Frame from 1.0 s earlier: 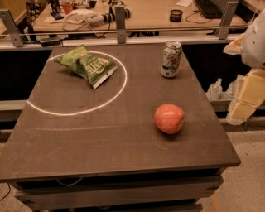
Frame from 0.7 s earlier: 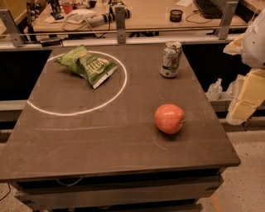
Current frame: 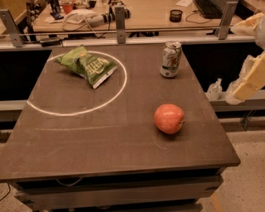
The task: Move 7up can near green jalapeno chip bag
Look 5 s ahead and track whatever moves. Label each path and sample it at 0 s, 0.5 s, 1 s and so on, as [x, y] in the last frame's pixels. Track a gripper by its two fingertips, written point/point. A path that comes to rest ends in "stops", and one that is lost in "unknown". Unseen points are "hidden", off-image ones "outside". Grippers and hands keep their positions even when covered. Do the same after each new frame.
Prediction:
robot gripper with yellow fingers: [230, 100]/[233, 29] [223, 83]/[241, 22] [214, 70]/[246, 25] [210, 72]/[249, 37] [209, 74]/[248, 44] [200, 68]/[239, 43] [188, 63]/[224, 40] [180, 66]/[212, 43] [171, 68]/[199, 46] [166, 68]/[189, 46] [161, 67]/[179, 46]

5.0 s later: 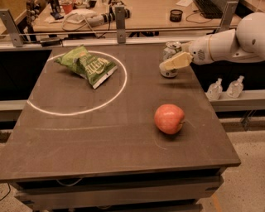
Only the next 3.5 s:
7up soda can: [171, 60] [172, 58] [164, 57] [151, 55] [139, 56] [129, 57] [124, 59] [121, 60]
robot gripper with yellow fingers: [161, 67]/[179, 46] [164, 63]/[174, 49] [157, 61]/[163, 49] [144, 60]/[150, 48] [132, 61]/[138, 48] [124, 63]/[129, 49] [119, 64]/[124, 51] [116, 65]/[121, 53]

